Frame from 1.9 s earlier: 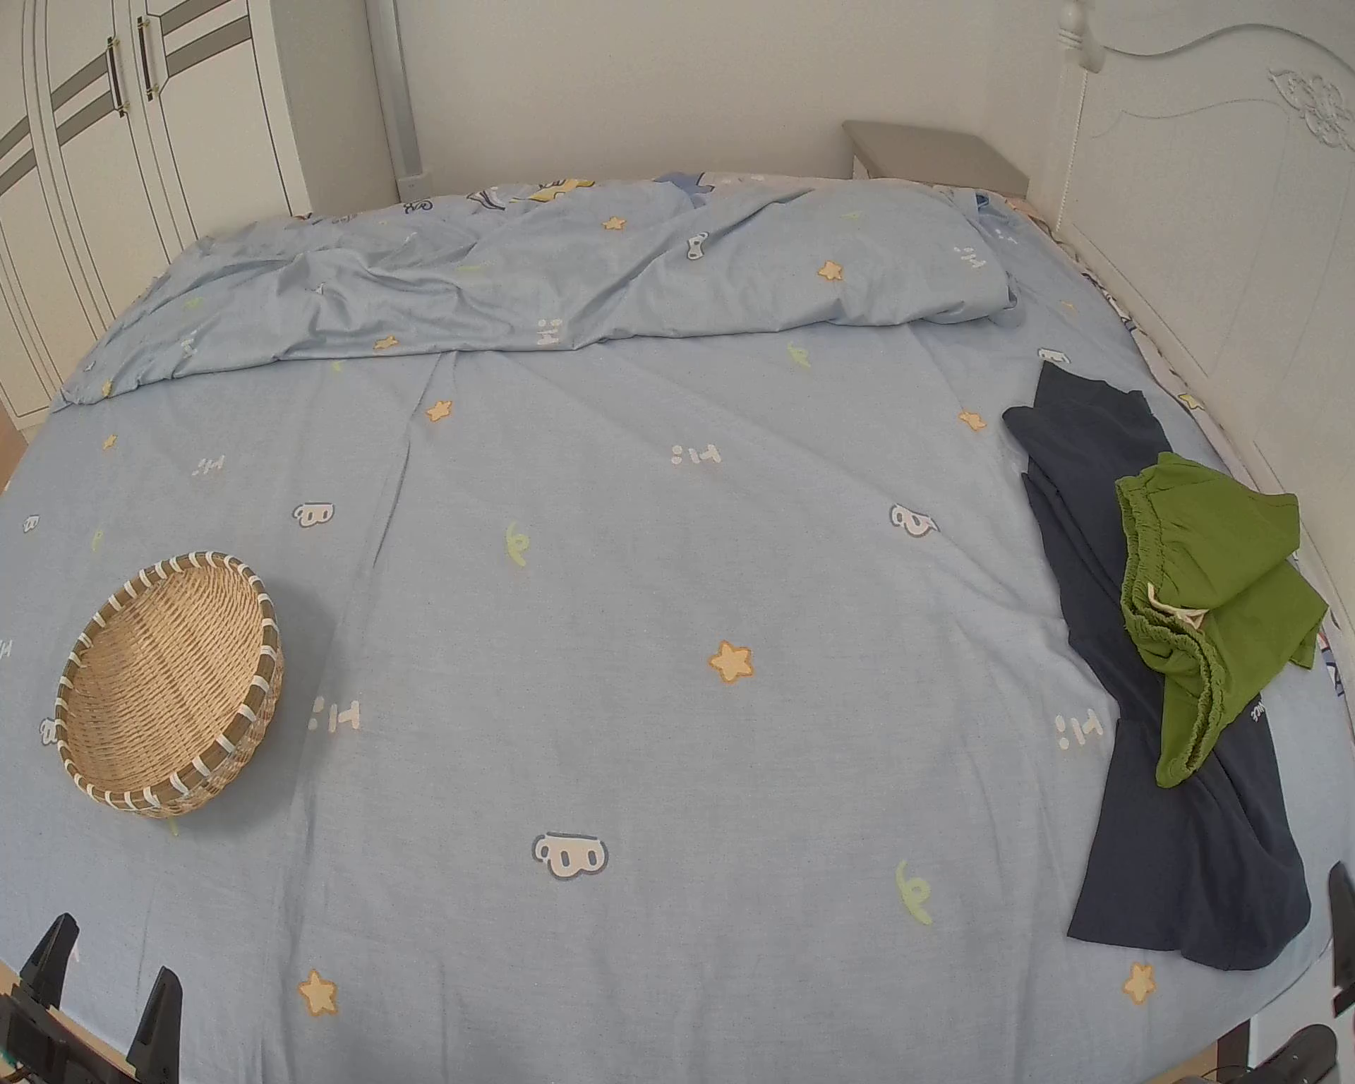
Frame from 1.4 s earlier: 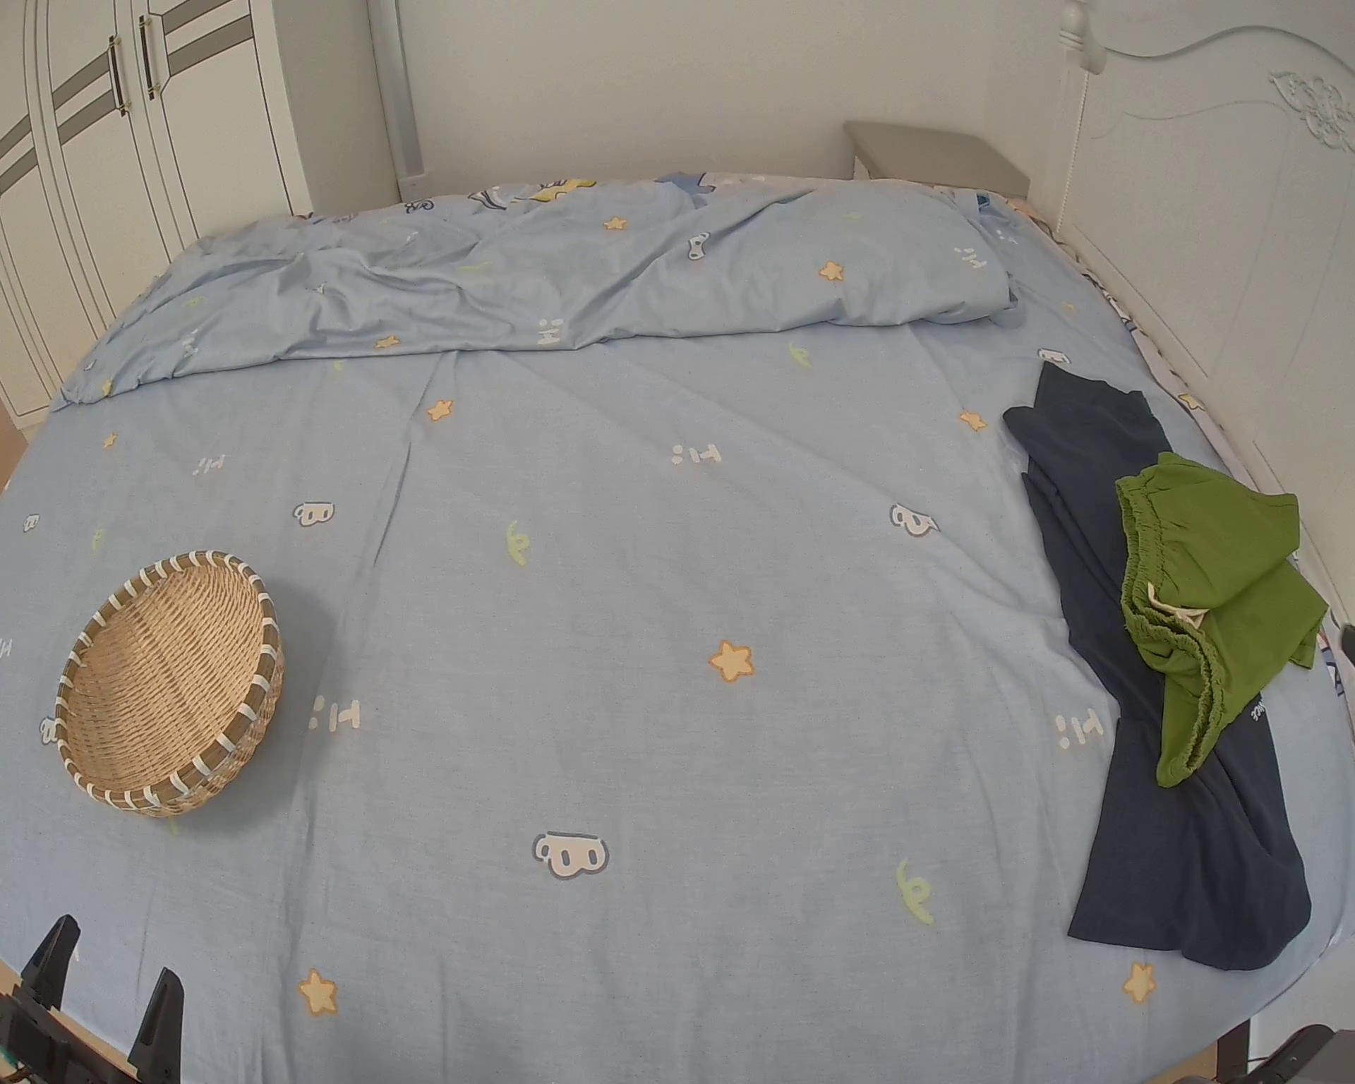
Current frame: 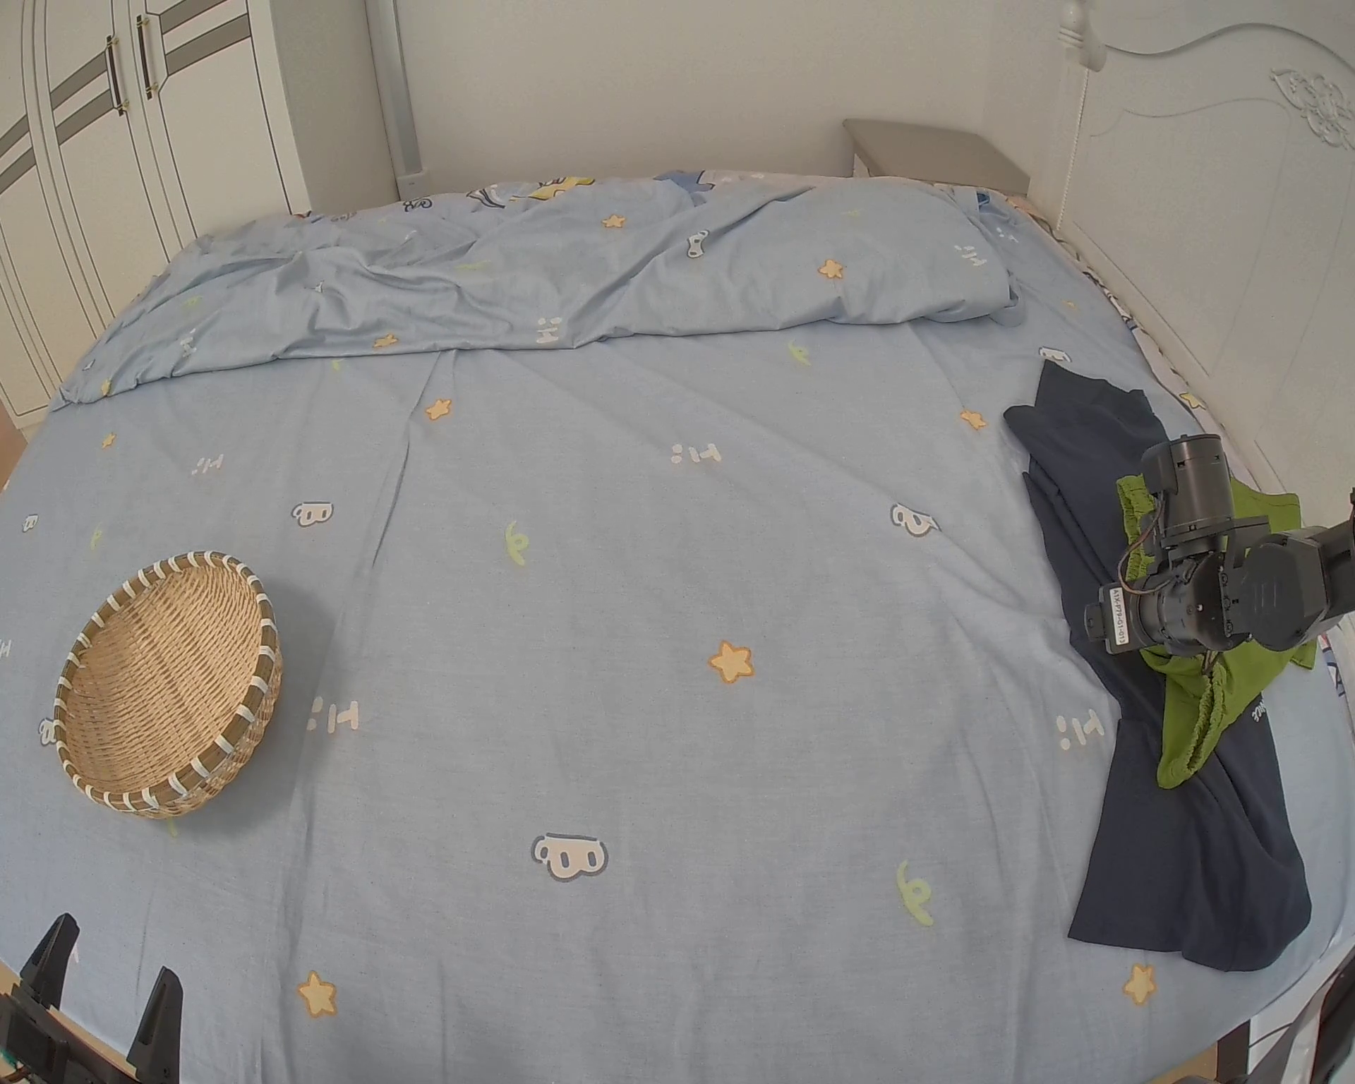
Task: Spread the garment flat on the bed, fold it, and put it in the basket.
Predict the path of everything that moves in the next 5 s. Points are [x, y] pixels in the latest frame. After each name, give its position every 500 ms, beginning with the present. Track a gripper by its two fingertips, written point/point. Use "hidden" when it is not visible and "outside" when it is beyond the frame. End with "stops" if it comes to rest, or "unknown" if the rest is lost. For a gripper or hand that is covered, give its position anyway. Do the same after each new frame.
green drawstring shorts: [1215, 595] [1215, 595] [1211, 593] [1177, 627] [1142, 662] [1004, 709] [893, 722] [817, 754] stops
robot's left gripper: [67, 910]/[162, 966] [67, 910]/[162, 966] [67, 910]/[162, 966] [67, 910]/[162, 966] [67, 910]/[162, 966] [66, 910]/[162, 966] [67, 910]/[162, 966] [66, 910]/[162, 966] [67, 910]/[164, 968] [17, 853]/[89, 937] [166, 760]/[217, 818]
robot's right gripper: [1085, 619]/[1176, 594] [1104, 610]/[1141, 600] [1116, 601]/[1123, 599] [1137, 559]/[1145, 558] [1049, 555]/[1058, 557] [852, 513]/[862, 517] [682, 495]/[694, 499] [536, 560]/[623, 575] [564, 615]/[702, 635] [856, 604]/[955, 642] [990, 599]/[1062, 641]

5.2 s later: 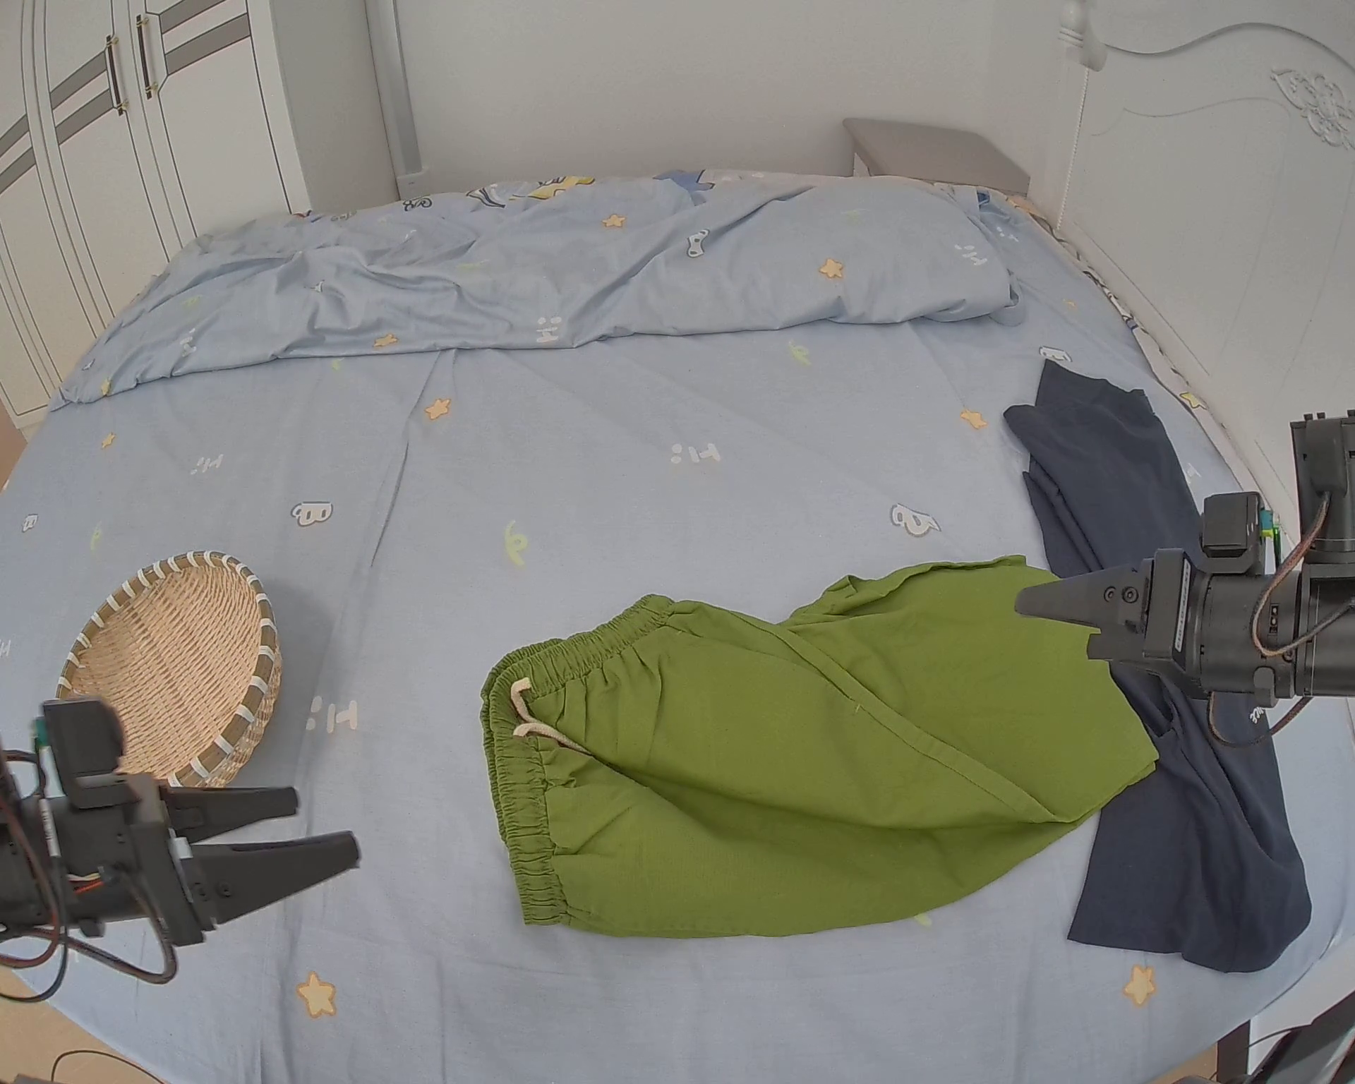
green drawstring shorts: [817, 758] [817, 758] [817, 758] [817, 758] [812, 753] [755, 801] [719, 816] [712, 816] stops
robot's left gripper: [287, 785]/[338, 833] [449, 864]/[497, 908] [501, 856]/[550, 895] [546, 878]/[569, 899] [548, 894]/[554, 894] [418, 923]/[422, 920] [365, 923]/[368, 920] [358, 913]/[362, 911] [349, 903]/[353, 900] stops
robot's right gripper: [1013, 602]/[1082, 643] [1041, 612]/[1107, 649] [1043, 618]/[1108, 655] [1042, 622]/[1107, 657] [1042, 622]/[1108, 658] [1028, 724]/[1098, 730] [1077, 863]/[1144, 839] [1053, 949]/[1114, 916] [984, 956]/[1041, 914] [953, 977]/[1010, 934] [966, 966]/[1022, 927]

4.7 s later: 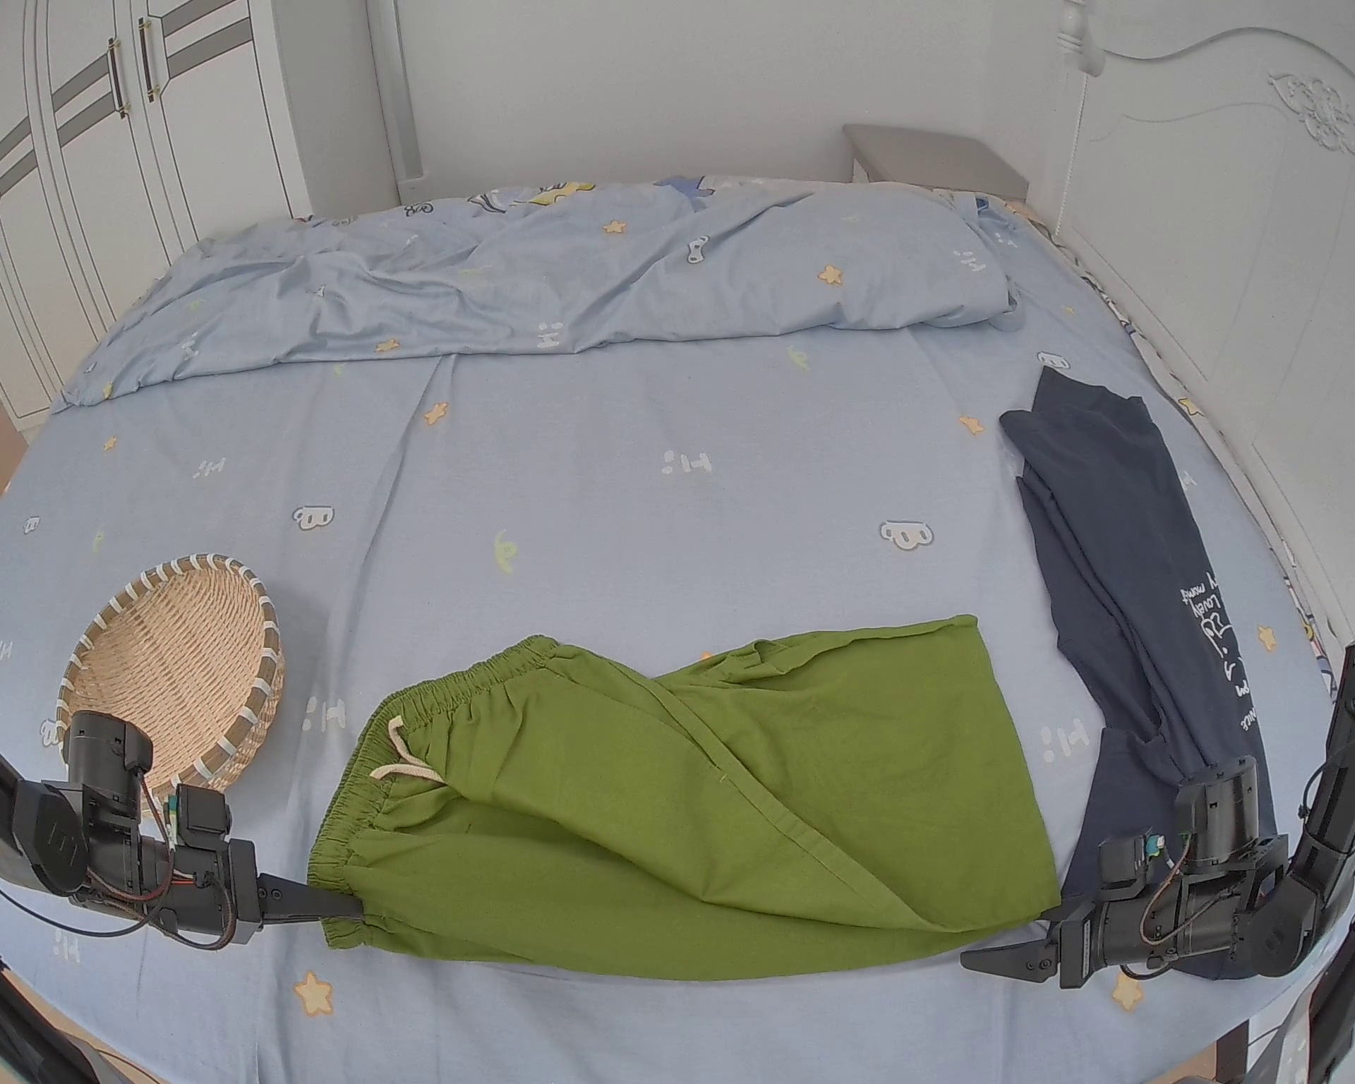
green drawstring shorts: [703, 815] [703, 815] [703, 817] [703, 819] [671, 843] [670, 851] stops
robot's left gripper: [348, 900]/[351, 898] [348, 901]/[352, 898] [347, 903]/[351, 901] [340, 909]/[344, 906] [304, 938]/[308, 936] [296, 959]/[309, 951] [254, 953]/[290, 930] [230, 714]/[279, 701] [360, 610]/[428, 602] [411, 656]/[481, 648] [440, 691]/[508, 685]
robot's right gripper: [957, 975]/[1014, 932] [969, 964]/[1025, 925] [1003, 938]/[1018, 928] [1017, 927]/[1020, 925] [1033, 990]/[1036, 987] [1046, 1015]/[1049, 1013] [1050, 999]/[1053, 996] [1064, 766]/[1067, 764] [1075, 675]/[1078, 673] stops

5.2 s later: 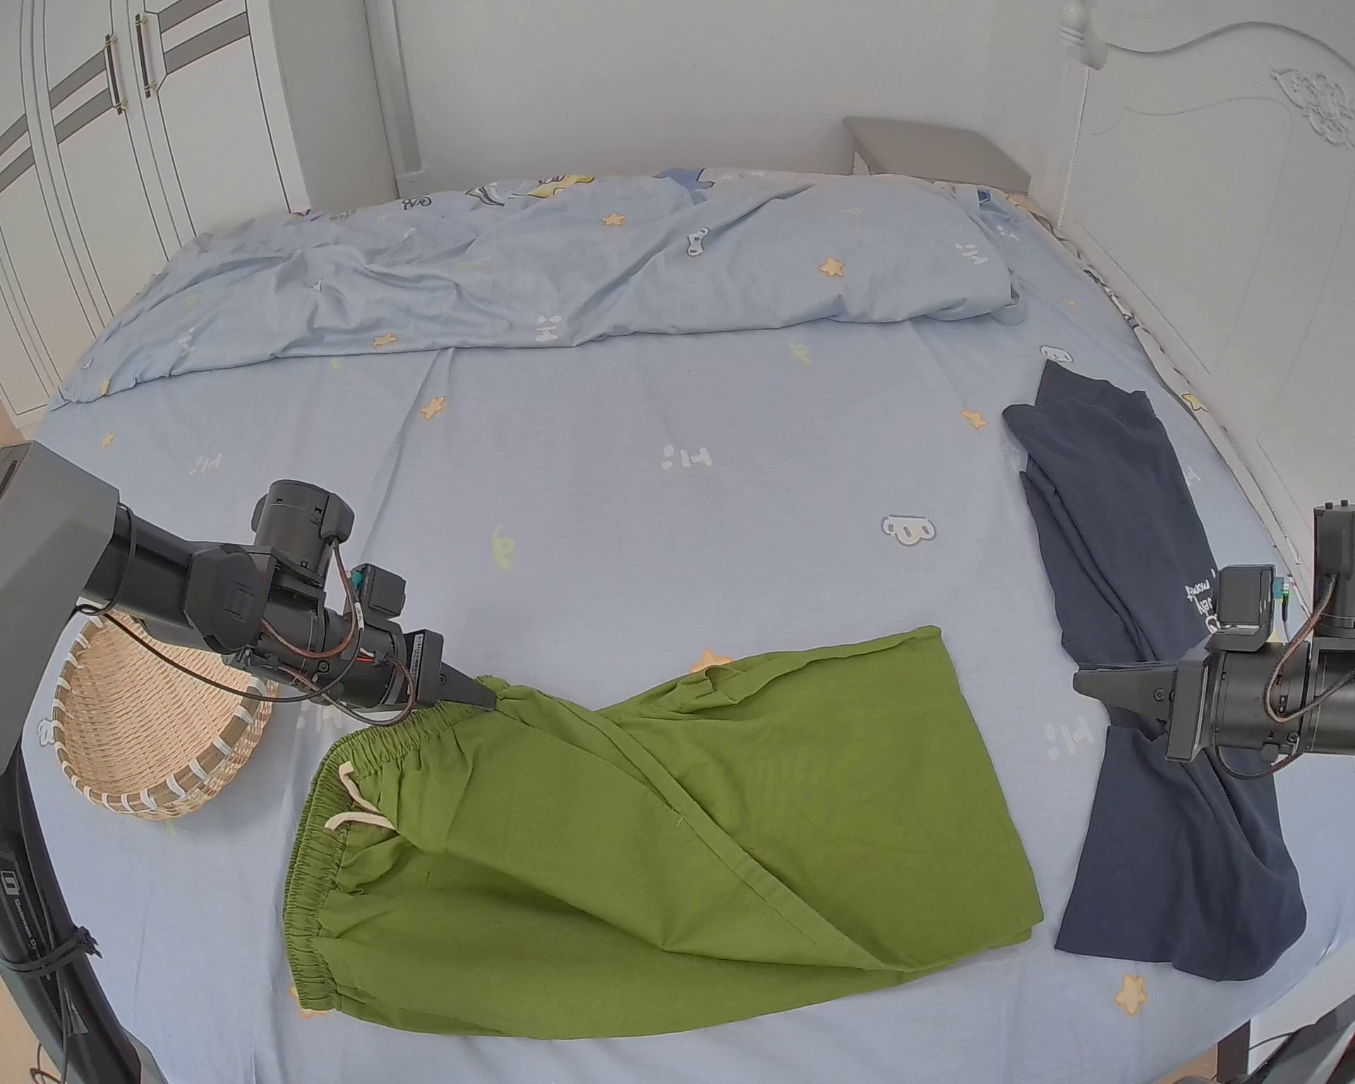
green drawstring shorts: [669, 855] [657, 839] [644, 824] [639, 817] [639, 817] [639, 817] [639, 817] [639, 815] [652, 776] [657, 752] [661, 732]
robot's left gripper: [464, 694]/[487, 692] [460, 671]/[467, 670] [394, 590]/[400, 587] [391, 591]/[397, 588] [389, 590]/[395, 587] [388, 589]/[394, 586] [388, 589]/[394, 587] [386, 593]/[392, 590] [367, 567]/[373, 565] [338, 524]/[344, 522] [324, 500]/[330, 499]
robot's right gripper: [1070, 680]/[1073, 679] [1069, 681]/[1072, 679] [1061, 690]/[1064, 688] [1024, 766]/[1027, 764] [995, 820]/[1046, 798] [974, 831]/[1030, 803] [975, 840]/[1000, 827] [996, 805]/[1001, 803] [1046, 641]/[1051, 639] [1010, 425]/[1015, 426] [941, 401]/[947, 402]

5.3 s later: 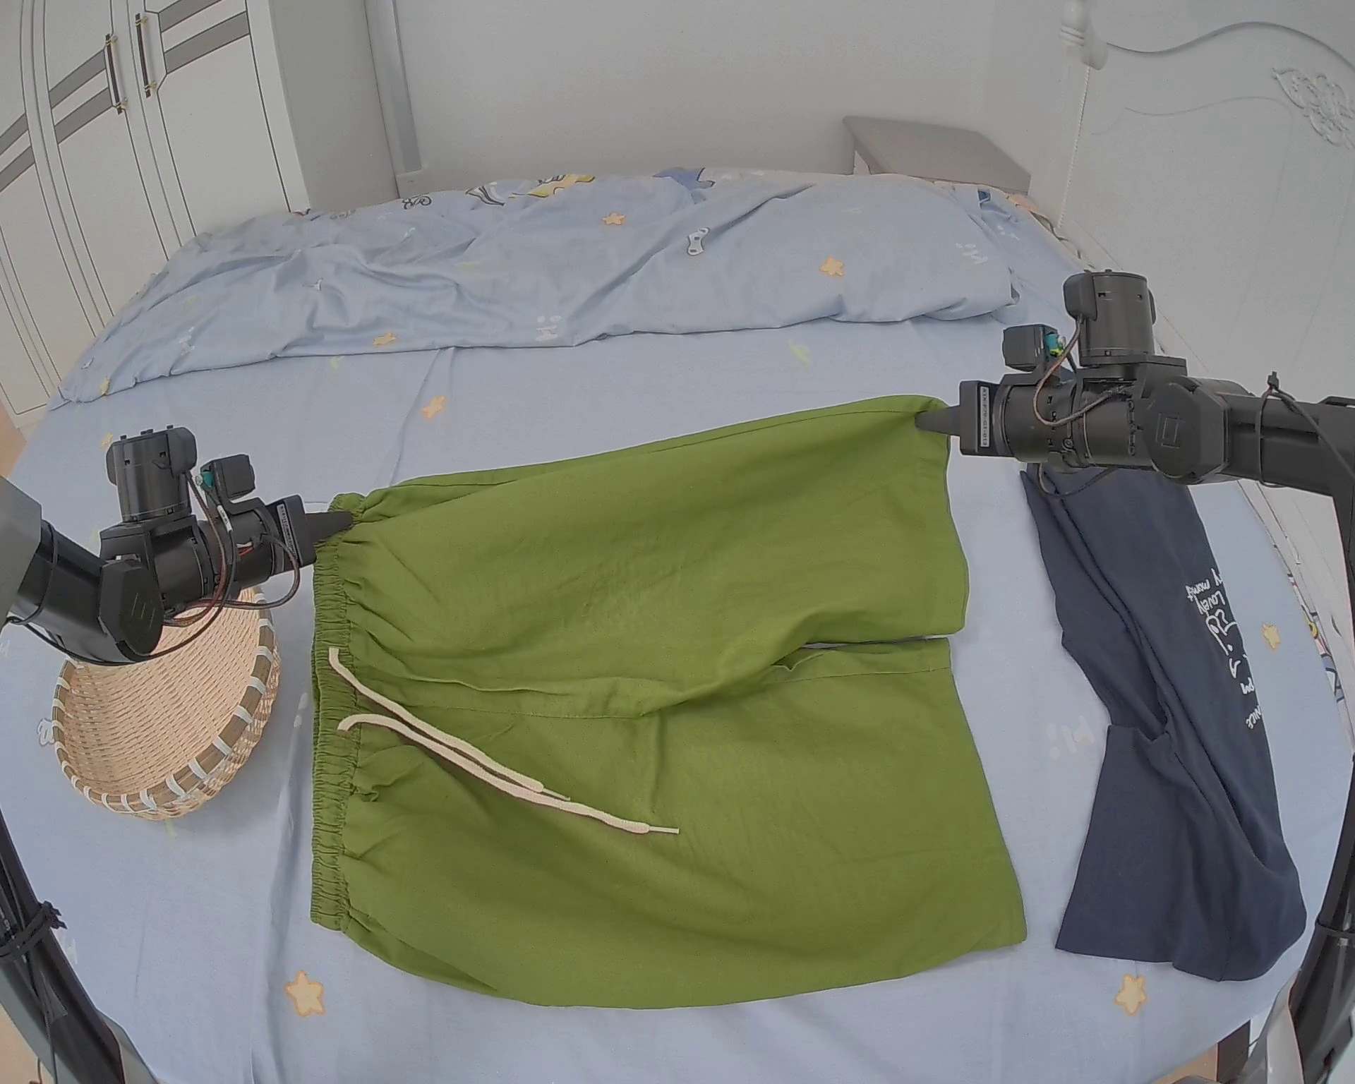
robot's left gripper: [333, 515]/[338, 513] [318, 525]/[377, 508] [320, 519]/[379, 482] [321, 721]/[374, 679] [302, 888]/[360, 895] [321, 913]/[373, 916] [344, 898]/[361, 899] [326, 901]/[330, 901] stops
robot's right gripper: [920, 423]/[926, 424] [878, 433]/[948, 436] [919, 475]/[990, 490] [971, 662]/[1040, 668] [1002, 746]/[1069, 741] [1005, 750]/[1071, 745] [1005, 755]/[1071, 749] [992, 839]/[1050, 828] [963, 918]/[1019, 898] [938, 960]/[990, 938] [942, 941]/[986, 926]

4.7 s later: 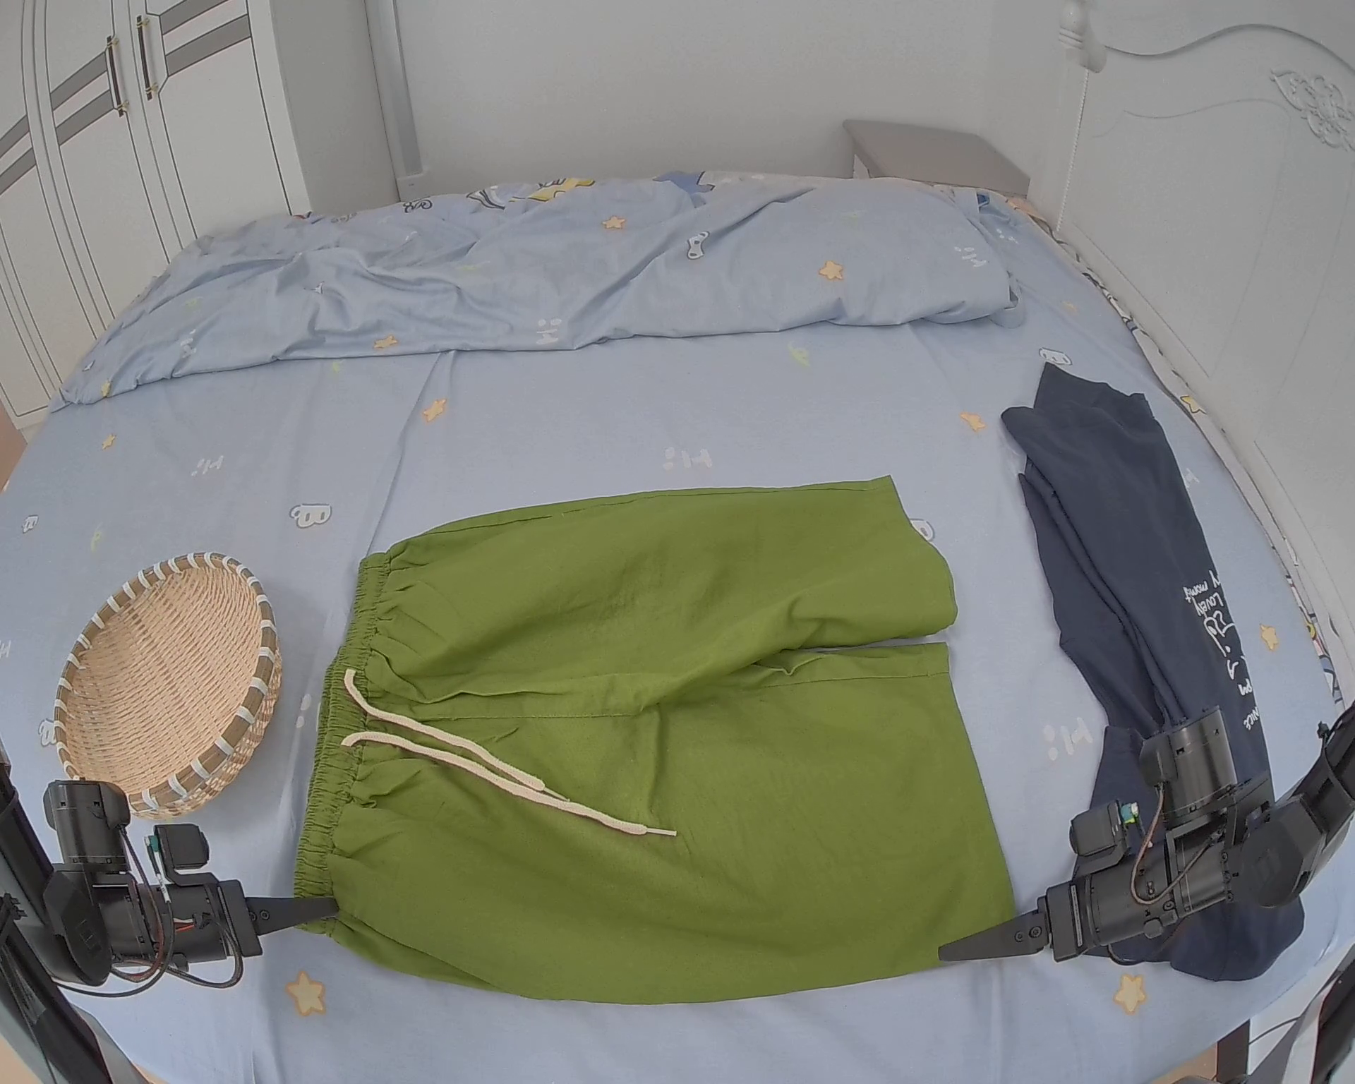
green drawstring shorts: [661, 745] [661, 746] [663, 749] [673, 785] [671, 815] [667, 832] stops
robot's left gripper: [322, 898]/[326, 898] [324, 901]/[327, 901] [326, 906]/[329, 905] [327, 940]/[330, 937] [316, 995]/[320, 993] [307, 1030]/[311, 1028] [291, 1032]/[319, 1022] [261, 993]/[308, 975] [237, 771]/[279, 729] [272, 648]/[316, 596] [289, 665]/[335, 614]
robot's right gripper: [937, 951]/[987, 930] [966, 932]/[979, 928] [985, 937]/[989, 936] [1013, 1014]/[1017, 1012] [1021, 1043]/[1024, 1041] [1024, 1059]/[1028, 1057] [1018, 1070]/[1035, 1058] [1029, 1014]/[1075, 974] [1041, 756]/[1084, 726] [949, 613]/[996, 601] [900, 624]/[949, 613]

